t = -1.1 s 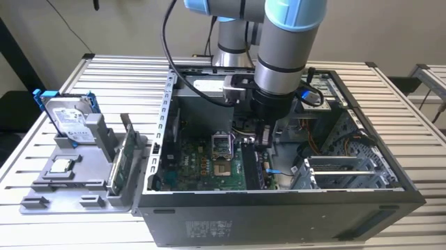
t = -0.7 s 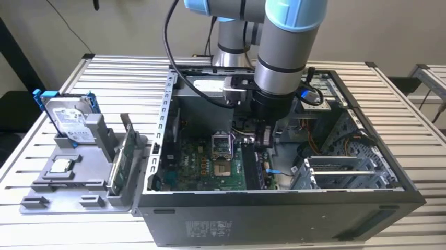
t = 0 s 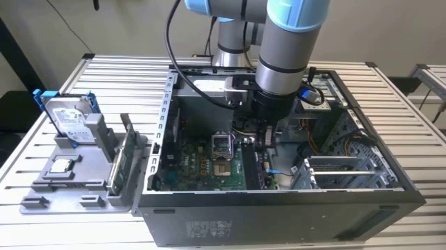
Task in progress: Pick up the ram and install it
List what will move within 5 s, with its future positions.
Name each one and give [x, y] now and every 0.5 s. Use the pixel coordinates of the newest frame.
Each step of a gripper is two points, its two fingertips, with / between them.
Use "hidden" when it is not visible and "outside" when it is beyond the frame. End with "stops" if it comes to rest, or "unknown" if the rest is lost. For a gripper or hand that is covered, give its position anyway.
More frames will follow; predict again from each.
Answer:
gripper: [259, 150]/[259, 150] [260, 150]/[260, 150] [260, 152]/[260, 152] [260, 154]/[260, 154] [260, 154]/[260, 154] [260, 154]/[260, 155] [260, 156]/[260, 157] [260, 159]/[260, 159] [261, 160]/[261, 160] stops

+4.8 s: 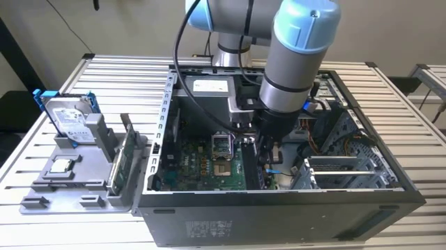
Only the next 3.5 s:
gripper: [261, 162]/[261, 163] [260, 164]/[260, 164] [260, 163]/[260, 163] [261, 159]/[262, 159] [262, 155]/[262, 155] stops

